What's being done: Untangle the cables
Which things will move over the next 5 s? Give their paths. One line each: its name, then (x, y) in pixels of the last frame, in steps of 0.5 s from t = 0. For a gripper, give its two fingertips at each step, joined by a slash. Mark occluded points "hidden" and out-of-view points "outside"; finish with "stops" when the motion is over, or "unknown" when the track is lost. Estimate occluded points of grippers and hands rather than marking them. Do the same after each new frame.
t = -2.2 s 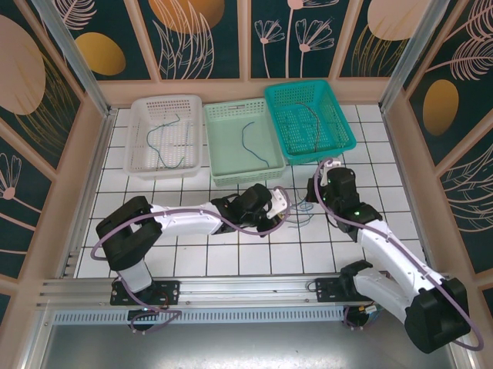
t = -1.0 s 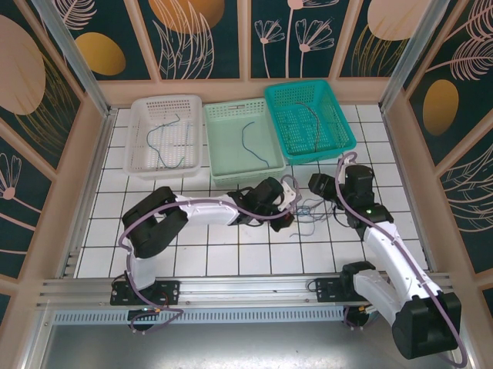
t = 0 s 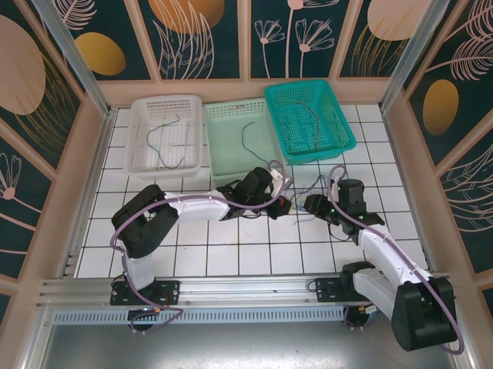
red cable: (302, 203) (299, 204) (296, 206) (293, 207) (295, 209) (294, 208) (295, 208) (294, 209) (289, 213) stops
robot's left gripper: (291, 206)/(291, 206) (291, 205)/(291, 205) (279, 199)/(279, 200) (271, 202)/(282, 210) (286, 197)/(294, 204) (286, 208)/(292, 215) (288, 207)/(293, 214) (297, 206)/(298, 207) (297, 203)/(297, 203) stops
robot's right gripper: (306, 202)/(315, 205) (309, 200)/(309, 200) (329, 199)/(329, 199) (326, 196)/(326, 196) (317, 192)/(317, 192) (317, 191)/(317, 191) (317, 191)/(317, 191) (315, 190)/(321, 192) (308, 192)/(321, 195) (297, 204)/(308, 205) (301, 205)/(303, 205)

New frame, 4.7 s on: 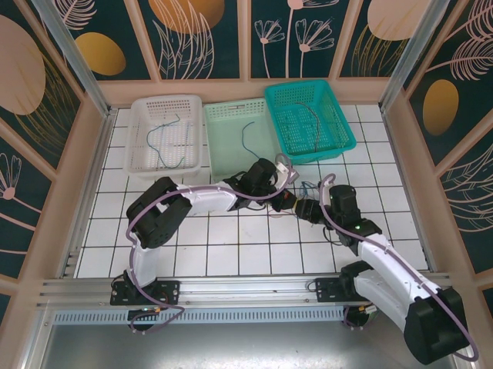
red cable: (287, 212) (285, 213) (297, 211) (302, 207) (307, 203) (312, 200) (308, 203) (303, 206) (300, 206) (298, 204) (298, 201)
green cable: (307, 198) (305, 196) (300, 196) (307, 192) (314, 187) (321, 183) (316, 183) (310, 183) (306, 183) stops
blue cable: (307, 198) (304, 194) (298, 195) (303, 192) (308, 189) (313, 185) (308, 187) (303, 189) stops
robot's left gripper: (297, 201)/(297, 201) (294, 197)/(295, 197) (283, 202)/(283, 202) (271, 200)/(271, 200) (259, 201)/(259, 201) (261, 201)/(265, 203) (290, 193)/(296, 198) (296, 192)/(304, 198) (288, 184)/(298, 190) (285, 188)/(295, 195) (295, 197)/(304, 205)
robot's right gripper: (297, 205)/(308, 206) (303, 205)/(303, 205) (314, 195)/(314, 195) (336, 190)/(336, 190) (354, 186)/(354, 186) (333, 181)/(334, 181) (321, 185)/(321, 185) (313, 186)/(313, 186) (309, 186)/(310, 186) (313, 183)/(313, 183) (313, 179)/(313, 179)

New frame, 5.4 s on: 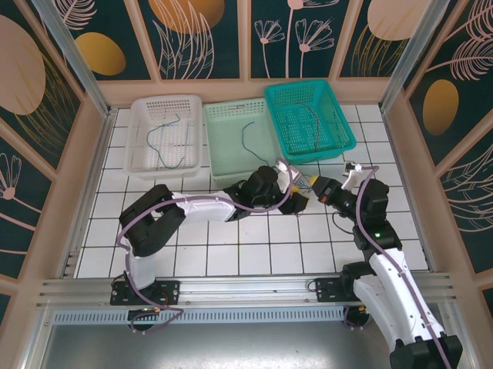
red cable: (299, 200) (300, 202) (286, 202) (270, 199) (261, 194) (252, 190) (246, 178) (246, 162) (262, 148) (277, 138) (282, 138)
green cable: (303, 183) (305, 184) (312, 191) (319, 191) (324, 182) (329, 173) (328, 186) (324, 207) stops
blue cable: (300, 188) (304, 189) (307, 197) (306, 202) (304, 201) stops
robot's left gripper: (298, 190)/(308, 199) (301, 197)/(301, 197) (279, 205)/(279, 205) (240, 172)/(240, 173) (223, 162)/(223, 162) (228, 177)/(228, 177) (225, 170)/(225, 170) (235, 157)/(235, 157) (249, 134)/(249, 134) (263, 132)/(264, 132) (269, 134)/(269, 134)
robot's right gripper: (312, 178)/(312, 178) (319, 175)/(319, 175) (339, 184)/(339, 184) (339, 187)/(339, 187) (347, 184)/(347, 184) (358, 183)/(359, 183) (349, 187)/(349, 187) (334, 190)/(350, 200) (328, 172)/(343, 178) (293, 154)/(309, 149) (281, 146)/(291, 141)

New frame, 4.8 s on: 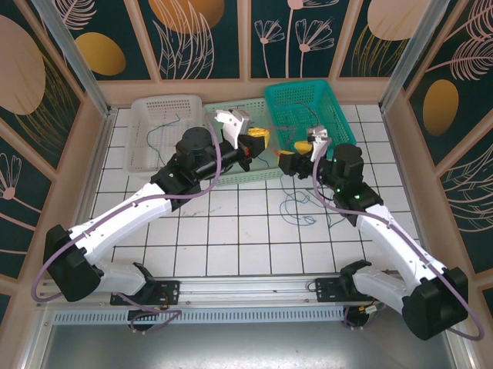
red cable: (280, 138) (285, 138) (300, 108) (310, 119) (306, 123) stops
green cable: (327, 206) (327, 206) (327, 206) (327, 206) (327, 206) (327, 206) (327, 206) (327, 206) (327, 206) (324, 202) (315, 193)
robot's left gripper: (267, 133)/(268, 133) (270, 136)/(270, 136) (250, 134)/(273, 150) (239, 151)/(263, 164) (236, 153)/(260, 165) (237, 155)/(261, 167) (240, 161)/(263, 173) stops
robot's right gripper: (279, 152)/(295, 145) (289, 130)/(289, 129) (315, 96)/(315, 96) (310, 94)/(310, 94) (308, 111)/(315, 112) (307, 112)/(327, 115) (309, 156)/(328, 160) (311, 192)/(328, 199) (313, 201)/(328, 206) (320, 200)/(320, 200) (317, 180)/(317, 180)

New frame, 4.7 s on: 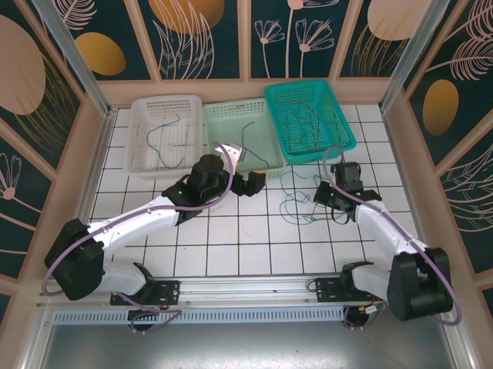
green cable: (322, 200) (310, 188) (294, 181) (287, 179) (284, 180) (281, 181) (277, 179) (273, 175) (271, 173) (269, 170) (263, 167)
robot's left gripper: (240, 162)/(263, 173) (240, 163)/(263, 171) (258, 163)/(267, 161) (276, 158)/(278, 157) (279, 164)/(279, 162) (281, 162)/(281, 161) (279, 159)/(279, 159) (263, 140)/(263, 140) stops
robot's right gripper: (320, 193)/(320, 193) (311, 178)/(311, 178) (291, 183)/(291, 183) (289, 185)/(289, 185) (286, 187)/(287, 187) (282, 188)/(282, 188) (282, 187)/(282, 187) (274, 195)/(274, 195) (273, 190)/(280, 185) (264, 183)/(278, 174) (259, 179)/(260, 178)

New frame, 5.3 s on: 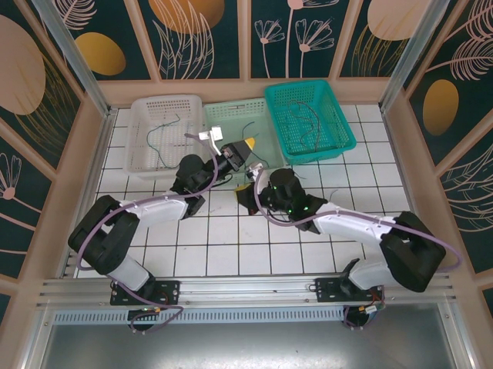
green cable: (255, 165) (241, 164) (241, 165) (255, 164) (261, 158) (262, 155) (262, 153) (263, 151) stops
robot's left gripper: (252, 139)/(252, 139) (237, 132)/(241, 132) (203, 126)/(222, 127) (214, 148)/(233, 152) (228, 162)/(243, 168) (235, 158)/(251, 166) (243, 150)/(258, 159) (255, 152)/(258, 154) (257, 158)/(257, 159) (268, 185)/(268, 185) (267, 197)/(268, 198)
robot's right gripper: (235, 192)/(235, 192) (222, 198)/(223, 198) (236, 192)/(237, 192) (256, 160)/(257, 160) (253, 146)/(253, 147) (251, 137)/(251, 138) (247, 137)/(247, 137) (247, 137)/(247, 137) (249, 140)/(249, 140) (252, 152)/(252, 152) (250, 157)/(251, 157)

